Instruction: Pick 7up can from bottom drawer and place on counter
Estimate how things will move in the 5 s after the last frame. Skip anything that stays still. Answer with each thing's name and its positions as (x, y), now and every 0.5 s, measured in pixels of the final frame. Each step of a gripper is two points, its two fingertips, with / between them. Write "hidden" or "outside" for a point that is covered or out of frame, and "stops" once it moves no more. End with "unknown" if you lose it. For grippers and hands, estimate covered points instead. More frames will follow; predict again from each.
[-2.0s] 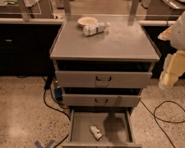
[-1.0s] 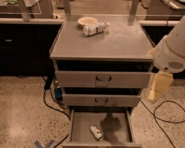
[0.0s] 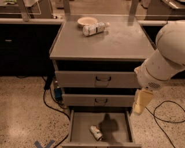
robot gripper: (137, 114)/(135, 70) (131, 119)/(132, 79) (124, 123)/(127, 86) (120, 127)/(125, 92) (118, 128)/(123, 95) (117, 129)/(122, 96) (115, 131)/(120, 100) (112, 133)/(117, 104) (111, 135)/(115, 107) (110, 136)/(115, 109) (107, 136)/(112, 111)

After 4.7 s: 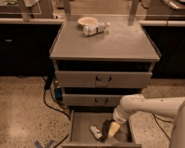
robot gripper: (110, 136)/(115, 109) (106, 136)/(111, 111) (104, 135)/(108, 112) (103, 135)/(108, 112) (101, 137)/(107, 116) (98, 139)/(105, 120) (96, 141)/(103, 121) (94, 143)/(101, 123) (92, 143)/(99, 123) (89, 143)/(96, 122) (88, 138)/(95, 118)

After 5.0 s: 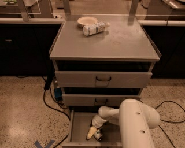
robot gripper: (88, 138)/(95, 118) (88, 139)/(95, 118) (89, 140)/(95, 120) (91, 140)/(96, 123) (92, 138)/(96, 126) (92, 137)/(97, 129) (92, 137)/(97, 129) (92, 137)/(96, 129) (90, 137)/(95, 129) stops

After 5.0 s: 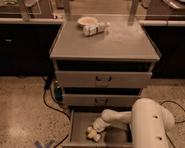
7up can: (94, 134) (95, 132) (97, 129) (100, 127) (100, 123) (99, 118) (99, 113) (98, 102) (98, 95) (93, 104) (86, 107)
robot gripper: (89, 137)/(95, 129) (90, 135)/(96, 128) (91, 132)/(97, 124) (93, 130)/(99, 121) (93, 126)/(99, 116) (92, 121)/(98, 110) (91, 117)/(97, 105) (90, 107)/(95, 94) (89, 100)/(94, 85) (86, 109)/(91, 97) (80, 111)/(84, 101)

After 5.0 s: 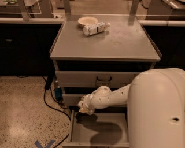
7up can: (86, 107) (87, 109) (87, 109) (87, 109) (87, 108) (87, 108) (86, 104) (82, 93) (80, 89) (81, 81) (83, 67)
robot gripper: (80, 111)/(84, 101) (81, 113)/(85, 103) (81, 113)/(85, 103) (81, 113)/(85, 103) (81, 113)/(85, 102) (81, 112)/(85, 102) (79, 109)/(84, 98) (76, 98)/(79, 86) (74, 95)/(77, 82) (74, 87)/(77, 74) (76, 73)/(78, 60)

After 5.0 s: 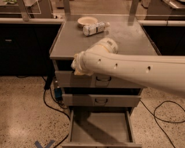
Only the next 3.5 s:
7up can: (83, 67) (84, 51) (86, 35) (96, 36) (106, 37) (105, 38) stops
robot gripper: (76, 73)/(78, 60) (79, 57)/(81, 45) (82, 41)/(84, 31) (92, 42)/(93, 32) (101, 43)/(102, 33) (102, 46)/(101, 32) (102, 52)/(101, 27) (101, 48)/(100, 23)

